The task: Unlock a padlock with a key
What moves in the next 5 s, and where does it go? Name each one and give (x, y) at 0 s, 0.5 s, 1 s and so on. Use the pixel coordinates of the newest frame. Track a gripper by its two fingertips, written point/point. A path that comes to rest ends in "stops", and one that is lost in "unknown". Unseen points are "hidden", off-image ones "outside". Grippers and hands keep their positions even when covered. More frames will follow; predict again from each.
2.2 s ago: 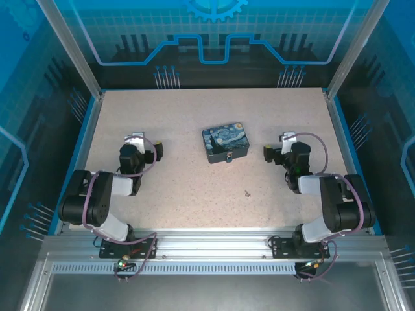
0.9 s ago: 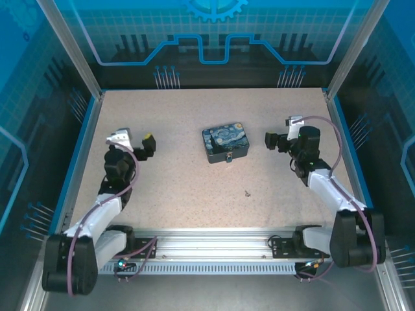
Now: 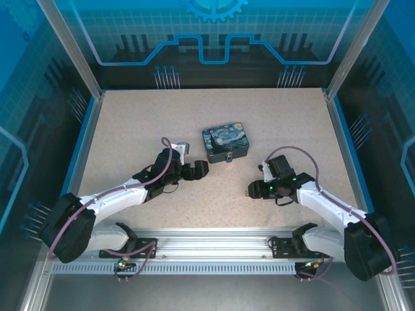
small metal key: (248, 194) (248, 194) (247, 193) (246, 192) hidden hidden (230, 171) (227, 171) (224, 171) stops
robot's left gripper: (187, 162)/(206, 162) (190, 161)/(209, 161) (191, 160)/(210, 161) (191, 160)/(210, 161) (191, 160)/(210, 161) (190, 160)/(210, 161) (203, 155)/(216, 159) (220, 160)/(225, 163) (223, 162)/(225, 163) stops
robot's right gripper: (252, 191)/(262, 191) (250, 193)/(256, 194) (249, 195)/(253, 195) (249, 194)/(253, 195) (248, 193)/(252, 194) (247, 192)/(248, 192) (240, 173)/(240, 173) (228, 172)/(228, 172) stops

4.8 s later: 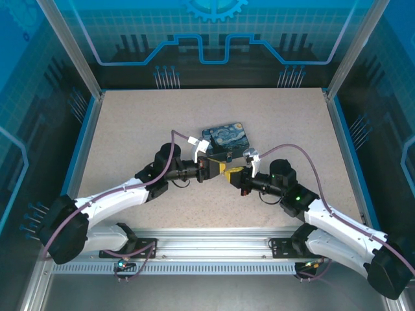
small metal key: (223, 170) (224, 170) (226, 173) (226, 172) (225, 172) (225, 172) (227, 172) (237, 175) (248, 177) (258, 180) (260, 181)
robot's left gripper: (224, 162)/(225, 163) (225, 164)/(226, 164) (225, 165)/(226, 165) (225, 165)/(225, 165) (225, 164)/(225, 164) (225, 164)/(225, 164) (223, 163)/(226, 164) (199, 146)/(211, 148) (222, 136)/(235, 138) (238, 137)/(251, 141) (237, 144)/(249, 148)
robot's right gripper: (227, 170)/(227, 170) (227, 170)/(227, 170) (231, 170)/(235, 167) (226, 173)/(230, 170) (226, 174)/(229, 172) (226, 173)/(228, 172) (228, 172)/(228, 172) (239, 176)/(239, 176) (256, 179)/(257, 179) (264, 184)/(264, 184) (265, 183)/(265, 183)

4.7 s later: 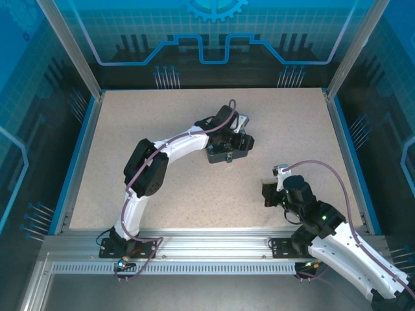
small metal key: (262, 181) (260, 181) (254, 180) (241, 173) (228, 154) (223, 149) (222, 153) (219, 158) (217, 160) stops
Starry Night tin box: (226, 143) (222, 150) (220, 154) (220, 154) (220, 154) (220, 154) (219, 155) (218, 156) (217, 157) (218, 157) (221, 156)
small blue padlock: (229, 159) (222, 166) (218, 171) (218, 171) (218, 171) (218, 171) (217, 172) (214, 173) (213, 173) hidden hidden
robot's left gripper: (239, 139)/(251, 143) (234, 149)/(245, 153) (228, 157)/(240, 162) (204, 157)/(218, 162) (197, 169)/(210, 171) (198, 169)/(211, 172) (201, 170)/(213, 172) (204, 175)/(215, 176) (206, 172)/(215, 174) (208, 170)/(217, 172) (212, 169)/(218, 170)
robot's right gripper: (265, 184)/(265, 184) (264, 183)/(264, 183) (258, 182)/(258, 182) (245, 175)/(245, 175) (230, 150)/(230, 150) (226, 149)/(226, 149) (225, 153)/(225, 153) (222, 158)/(222, 158) (220, 159)/(220, 159) stops

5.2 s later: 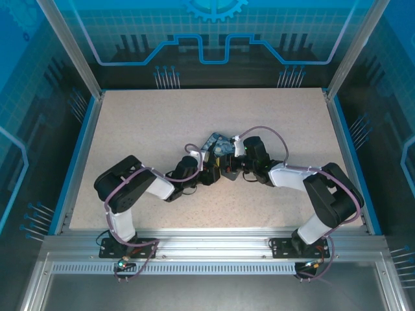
small metal key: (216, 161) (216, 161) (216, 161) (217, 162) (224, 167) (234, 178) (230, 179) (228, 178) stops
robot's right gripper: (219, 160)/(219, 160) (219, 160)/(219, 160) (219, 160)/(219, 160) (219, 160)/(219, 160) (228, 164)/(228, 164) (236, 181)/(236, 181) (232, 181)/(232, 181) (231, 179)/(231, 179) stops

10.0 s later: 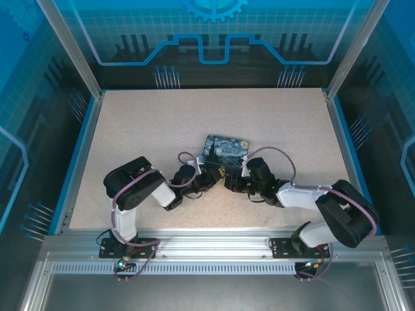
robot's right gripper: (225, 180)/(228, 180) (229, 176)/(235, 173) (226, 186)/(231, 176) (225, 180)/(228, 174) (226, 178)/(228, 174) (227, 176)/(229, 173) (226, 176)/(228, 172) (228, 178)/(230, 174) (226, 178)/(228, 173) (224, 175)/(226, 169) (223, 173)/(225, 169)

